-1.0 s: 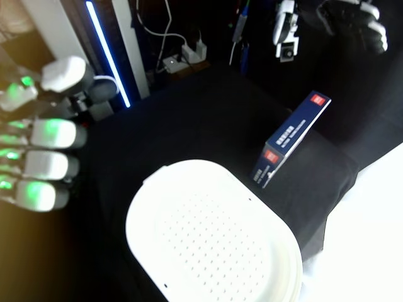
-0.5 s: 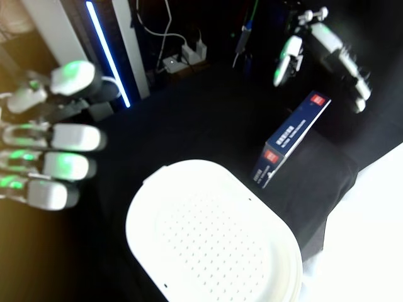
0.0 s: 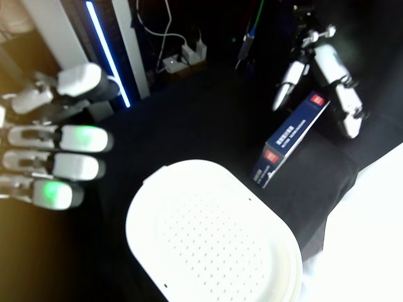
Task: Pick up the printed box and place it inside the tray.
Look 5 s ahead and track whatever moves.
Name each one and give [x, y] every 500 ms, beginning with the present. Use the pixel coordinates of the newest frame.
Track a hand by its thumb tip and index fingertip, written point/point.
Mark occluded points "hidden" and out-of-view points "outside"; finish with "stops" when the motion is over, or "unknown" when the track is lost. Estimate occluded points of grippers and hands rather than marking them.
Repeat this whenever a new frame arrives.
blue and white printed box: [291, 140] [286, 138] [305, 130] [284, 102] [244, 95] [227, 101] [217, 109] [214, 120] [224, 149] [229, 188] [221, 212]
left robot hand: [118, 88]/[105, 79] [125, 89]/[117, 79] [135, 98]/[145, 94] [150, 95]/[175, 102] [170, 89]/[218, 96] [178, 92]/[222, 101] [181, 97]/[216, 109] [186, 108]/[216, 117] [195, 136]/[233, 138] [205, 169]/[259, 168] [207, 185]/[279, 184]
right robot hand: [275, 109]/[351, 135] [281, 117]/[300, 134] [297, 106]/[320, 124] [288, 66]/[314, 82] [261, 44]/[279, 70] [235, 37]/[271, 59] [210, 32]/[270, 47] [205, 30]/[281, 41] [217, 31]/[299, 38] [217, 31]/[301, 31] [220, 36]/[298, 36]

